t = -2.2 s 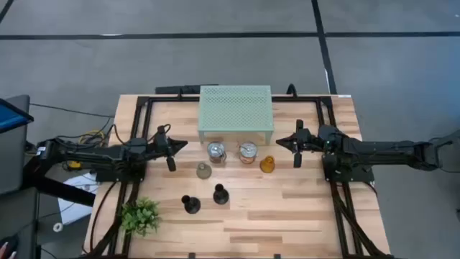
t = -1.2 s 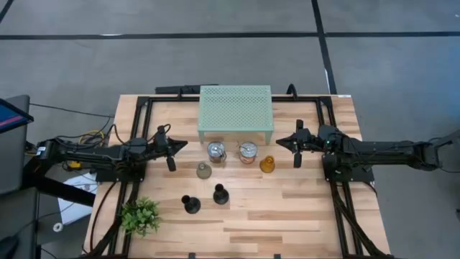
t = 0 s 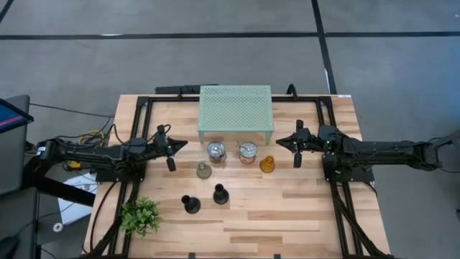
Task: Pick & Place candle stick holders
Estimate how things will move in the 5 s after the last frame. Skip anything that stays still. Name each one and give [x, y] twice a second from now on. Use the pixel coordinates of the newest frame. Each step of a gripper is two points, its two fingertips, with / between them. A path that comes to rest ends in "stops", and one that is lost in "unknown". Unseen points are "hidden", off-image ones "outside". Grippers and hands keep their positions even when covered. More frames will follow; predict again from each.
robot's right gripper: [276, 141]/[276, 141] [276, 141]/[276, 141] [276, 141]/[276, 141] [276, 141]/[276, 141] [276, 140]/[276, 140] [273, 135]/[273, 135] [255, 145]/[255, 145] [255, 143]/[255, 143] [254, 149]/[254, 149] [256, 154]/[258, 154] [253, 151]/[258, 149]

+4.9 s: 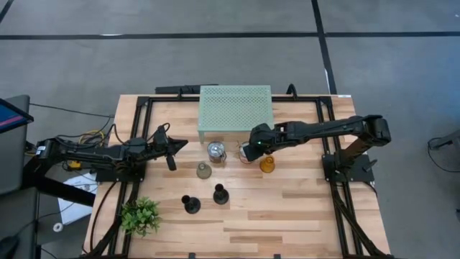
orange-labelled tin can: [248, 153] [248, 153] [244, 156] [245, 162] [243, 156] [248, 134] [255, 103] [256, 101] [256, 95] [257, 91] [257, 91]
robot's right gripper: [253, 151]/[258, 149] [255, 149]/[258, 147] [250, 155]/[253, 154] [252, 156]/[252, 156] [251, 149]/[251, 149] [256, 122]/[256, 122] [265, 93]/[265, 93] [263, 90]/[263, 90] [262, 81]/[262, 81] stops

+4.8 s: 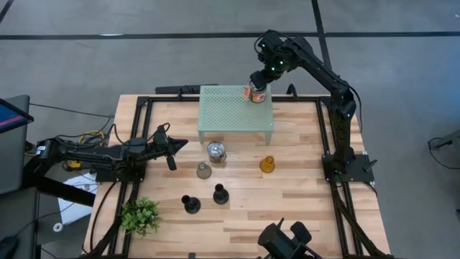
robot's right gripper: [264, 80]/[264, 80] [263, 81]/[265, 80] [263, 77]/[265, 75] [266, 90]/[268, 88] [260, 114]/[260, 112] [270, 128]/[270, 128] [275, 145]/[275, 145] [274, 164]/[274, 164] [269, 170]/[269, 169] [269, 169]/[269, 164] [269, 168]/[270, 162]

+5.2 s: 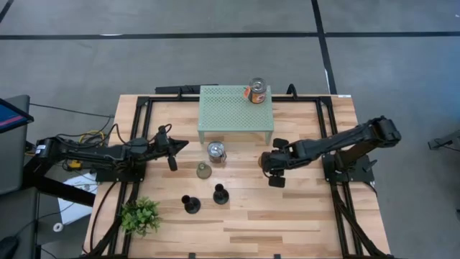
amber glass candlestick holder: [266, 162] [266, 160] [267, 162] [267, 164] [267, 164] [267, 164] [267, 166] [265, 167] [259, 156] [252, 142] [242, 126]
robot's right gripper: [269, 167]/[270, 162] [266, 164]/[266, 158] [268, 163]/[268, 157] [268, 162]/[268, 158] [268, 162]/[268, 159] [268, 160]/[268, 160] [269, 163]/[269, 163] [268, 161]/[268, 161] [263, 151]/[263, 151] [257, 134]/[257, 134] [248, 118]/[248, 118]

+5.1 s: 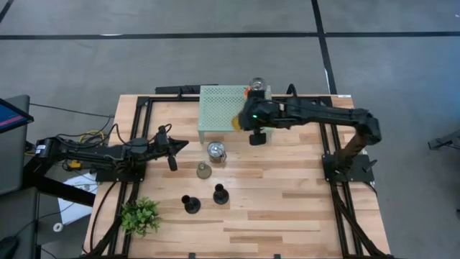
amber glass candlestick holder: [240, 122] [232, 106] [233, 102] [234, 99] stops
robot's right gripper: [244, 116]/[244, 116] [235, 100]/[235, 100] [236, 94]/[236, 94] [236, 91]/[236, 91] [236, 91]/[236, 91] [237, 94]/[237, 94] [239, 96]/[239, 96] [236, 95]/[236, 95] [235, 97]/[235, 96] [236, 99]/[236, 93] [235, 96]/[234, 90]

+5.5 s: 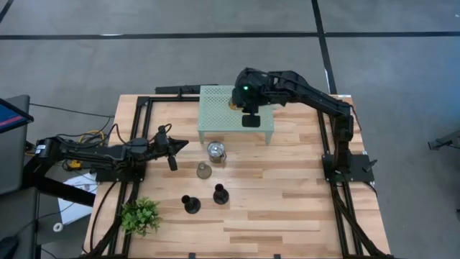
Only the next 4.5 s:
robot's left gripper: [189, 142]/[189, 142] [189, 142]/[189, 142] [189, 142]/[189, 142] [189, 143]/[189, 143] [190, 143]/[190, 143] [190, 143]/[190, 143] [191, 147]/[191, 147] [191, 146]/[191, 146] [191, 151]/[191, 152] [195, 156]/[195, 156]
robot's right gripper: [240, 104]/[241, 98] [247, 107]/[247, 102] [251, 111]/[251, 107] [268, 107]/[268, 103] [279, 112]/[280, 108] [271, 126]/[272, 123] [264, 142]/[265, 139] [253, 152]/[253, 150] [258, 154]/[258, 151] [269, 163]/[268, 160]

